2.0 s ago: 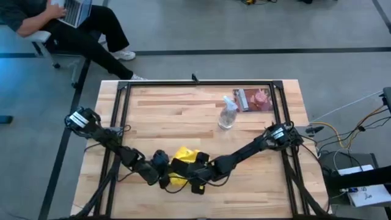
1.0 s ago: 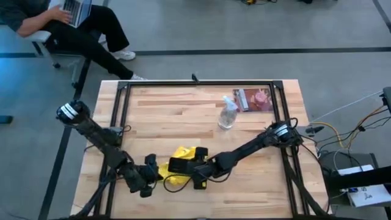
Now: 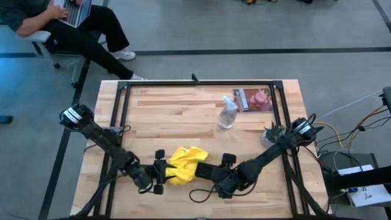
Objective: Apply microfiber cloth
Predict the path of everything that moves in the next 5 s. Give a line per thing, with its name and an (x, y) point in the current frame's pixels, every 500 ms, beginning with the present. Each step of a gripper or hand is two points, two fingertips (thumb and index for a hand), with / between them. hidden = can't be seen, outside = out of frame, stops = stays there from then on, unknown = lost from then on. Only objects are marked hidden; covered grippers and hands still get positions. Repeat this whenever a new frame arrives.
yellow microfiber cloth: (185, 164) (184, 163) (184, 161) (189, 163) (194, 165) (195, 163) (195, 157) (194, 155) (188, 153) (181, 150) (181, 151)
black smartphone: (209, 172) (211, 174) (213, 176) (205, 174) (197, 172) (194, 172) (193, 172) (190, 172) (188, 170) (187, 170) (183, 171)
left gripper: (177, 167)/(176, 177) (179, 165)/(178, 173) (181, 163)/(180, 169) (191, 164)/(190, 169) (201, 166)/(200, 170) (200, 165)/(200, 168) (193, 161)/(193, 164) (191, 161)/(191, 164) (183, 156)/(182, 159) (174, 151)/(174, 154) (175, 153)/(175, 156)
right gripper: (212, 171)/(210, 176) (214, 173)/(212, 178) (215, 175)/(214, 180) (208, 173)/(207, 178) (200, 171)/(200, 176) (197, 170)/(196, 175) (196, 170)/(196, 175) (193, 170)/(193, 175) (191, 169)/(191, 174) (189, 168)/(190, 173) (186, 169)/(186, 174)

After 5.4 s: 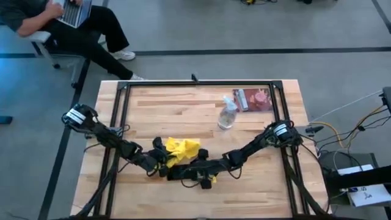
yellow microfiber cloth: (181, 151) (181, 150) (178, 149) (177, 149) (177, 149) (175, 153) (173, 157) (175, 163) (182, 164) stops
left gripper: (176, 155)/(176, 157) (174, 152)/(174, 154) (170, 149)/(171, 151) (170, 149)/(170, 152) (169, 150)/(170, 152) (169, 154)/(170, 156) (169, 157)/(170, 160) (173, 164)/(173, 167) (184, 167)/(184, 170) (190, 167)/(190, 170) (189, 167)/(189, 170)

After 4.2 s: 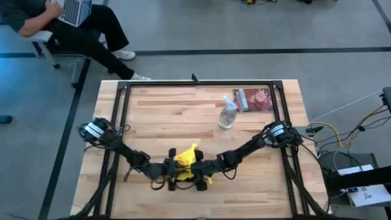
yellow microfiber cloth: (186, 163) (183, 162) (182, 163) (181, 164) (181, 166) (180, 164) (180, 161) (179, 159) (178, 162) (173, 158) (173, 156)
left gripper: (190, 167)/(190, 170) (190, 167)/(190, 170) (188, 169)/(188, 172) (185, 171)/(185, 174) (183, 174)/(183, 177) (182, 173)/(182, 176) (182, 169)/(182, 173) (183, 168)/(182, 171) (179, 170)/(178, 174) (171, 164)/(170, 168) (171, 163)/(169, 167)

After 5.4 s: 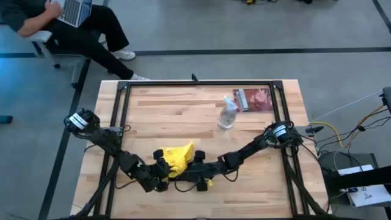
yellow microfiber cloth: (176, 158) (181, 159) (184, 159) (178, 160) (163, 165) (165, 163) (173, 158) (169, 165) stops
black smartphone: (181, 173) (180, 172) (180, 172) (180, 172) (181, 173) (187, 171) (195, 173) (200, 165) (200, 163) stops
left gripper: (175, 169)/(173, 172) (184, 167)/(183, 171) (189, 166)/(188, 170) (180, 167)/(180, 171) (162, 170)/(162, 174) (165, 169)/(164, 172) (175, 159)/(177, 166) (186, 156)/(185, 172) (191, 156)/(191, 170) (197, 156)/(196, 168) (200, 157)/(200, 166)
right gripper: (183, 171)/(184, 176) (183, 170)/(183, 175) (182, 170)/(183, 175) (182, 170)/(183, 175) (183, 171)/(184, 176) (189, 169)/(189, 174) (197, 170)/(198, 175) (203, 163)/(203, 168) (203, 162)/(203, 166) (202, 160)/(203, 165) (202, 158)/(203, 165)

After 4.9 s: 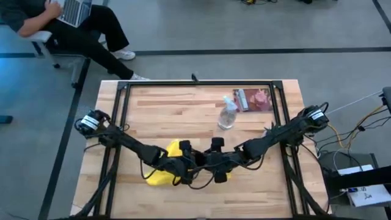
yellow microfiber cloth: (167, 166) (167, 166) (167, 166) (167, 166) (167, 166) (171, 168) (176, 171) (177, 170) (178, 168) (200, 167) (202, 170)
black smartphone: (199, 161) (199, 161) (182, 158) (171, 160) (160, 162) (165, 166) (173, 171) (176, 173) stops
left gripper: (200, 156)/(200, 167) (199, 159)/(199, 164) (182, 156)/(182, 161) (171, 158)/(171, 163) (160, 160)/(160, 165) (165, 164)/(165, 169) (173, 169)/(173, 174) (176, 171)/(176, 176) stops
right gripper: (202, 159)/(203, 164) (203, 152)/(204, 168) (203, 149)/(205, 169) (190, 156)/(192, 173) (177, 163)/(179, 177) (177, 165)/(178, 179) (179, 167)/(181, 179) (174, 169)/(176, 177) (180, 169)/(181, 174) (199, 170)/(200, 173) (200, 174)/(201, 177)

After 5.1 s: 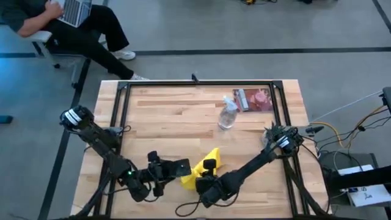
yellow microfiber cloth: (201, 170) (193, 175) (194, 165) (199, 151) (199, 142) (199, 142) (202, 152) (197, 157) (199, 147) (202, 149) (203, 163)
black smartphone: (177, 169) (171, 163) (174, 155) (179, 148) (184, 146) (186, 148) (185, 151) (187, 157) (188, 159) (185, 160) (181, 160)
left gripper: (175, 167)/(176, 172) (171, 164)/(172, 169) (174, 157)/(175, 162) (178, 150)/(180, 155) (182, 147)/(184, 152) (183, 150)/(185, 155) (184, 154)/(185, 158) (186, 159)/(187, 163) (187, 161)/(188, 165) (184, 162)/(184, 166) (178, 161)/(179, 167)
right gripper: (199, 175)/(200, 178) (198, 175)/(199, 178) (198, 163)/(199, 166) (198, 148)/(199, 151) (198, 139)/(198, 142) (201, 144)/(201, 148) (202, 153)/(203, 156) (196, 154)/(196, 158) (200, 149)/(200, 152) (205, 150)/(205, 154) (206, 159)/(206, 162)
hand on the left: (58, 3)/(64, 10) (63, 6)/(72, 13) (64, 6)/(73, 13) (63, 5)/(72, 12) (62, 4)/(72, 12) (59, 2)/(73, 13) (57, 2)/(73, 13) (55, 2)/(70, 9) (57, 3)/(67, 7) (58, 3)/(65, 8) (57, 3)/(63, 8)

